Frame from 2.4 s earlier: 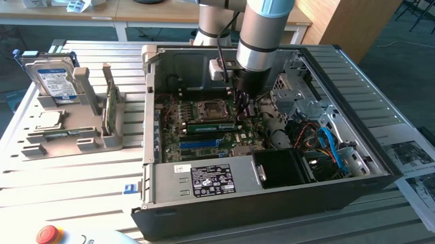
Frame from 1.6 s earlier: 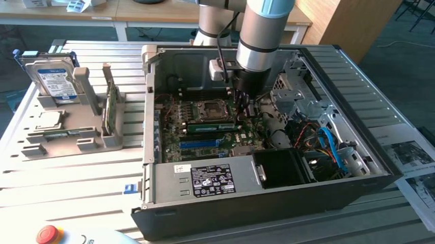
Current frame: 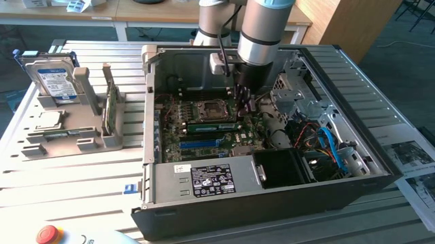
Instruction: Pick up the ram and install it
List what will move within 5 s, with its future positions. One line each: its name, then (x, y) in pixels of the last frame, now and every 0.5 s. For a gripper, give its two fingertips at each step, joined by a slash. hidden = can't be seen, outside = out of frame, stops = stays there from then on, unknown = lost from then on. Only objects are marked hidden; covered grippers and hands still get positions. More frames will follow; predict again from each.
gripper: (238, 121)/(238, 121) (238, 119)/(238, 120) (238, 119)/(238, 120) (236, 119)/(236, 119) (230, 119)/(230, 119) (224, 119)/(224, 119) (217, 119)/(217, 119) (211, 120)/(211, 120) (206, 120)/(206, 120) stops

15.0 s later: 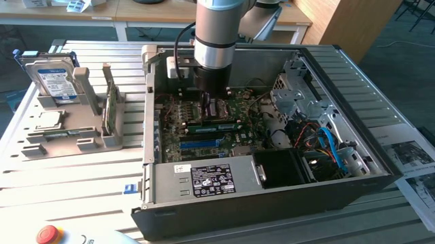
gripper: (204, 125)/(204, 125) (204, 124)/(204, 124) (205, 121)/(205, 121) (205, 118)/(205, 118) (206, 114)/(206, 114) (206, 109)/(206, 109) (207, 103)/(207, 103) (208, 97)/(208, 97) (208, 93)/(208, 93) (209, 88)/(209, 88) (209, 84)/(209, 84)

